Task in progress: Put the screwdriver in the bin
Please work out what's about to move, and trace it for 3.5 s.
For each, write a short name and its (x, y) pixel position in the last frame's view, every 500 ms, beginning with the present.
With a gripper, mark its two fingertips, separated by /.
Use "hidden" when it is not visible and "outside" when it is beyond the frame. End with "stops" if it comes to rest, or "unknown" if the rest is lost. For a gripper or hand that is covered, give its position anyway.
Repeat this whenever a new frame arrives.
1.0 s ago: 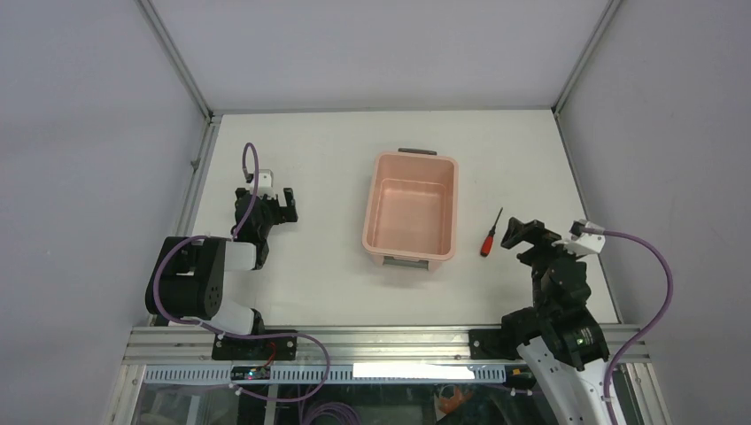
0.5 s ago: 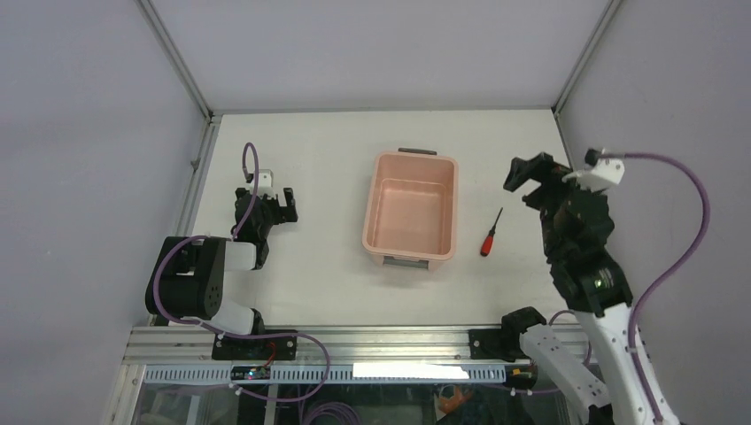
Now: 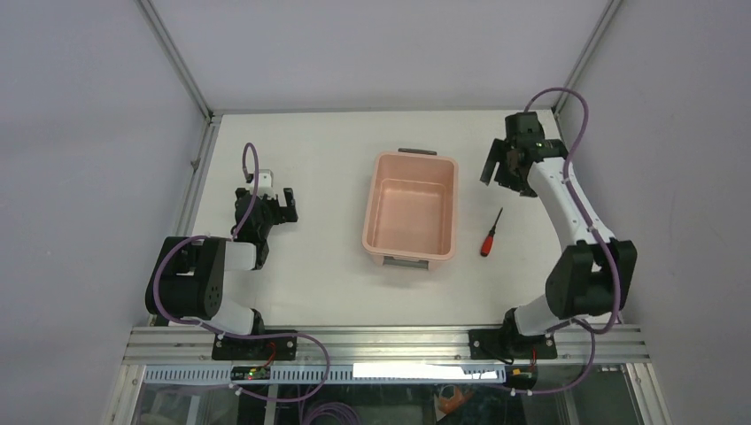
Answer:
red-handled screwdriver: (492, 234) (492, 234) (501, 199) (424, 192) (406, 222) (406, 231) stops
right gripper: (483, 183)/(506, 188) (481, 235)/(493, 238) (495, 200)/(504, 202) (420, 194)/(429, 194) (401, 231)/(412, 231) (394, 227)/(417, 227) (433, 222)/(457, 226) (468, 222)/(489, 230)

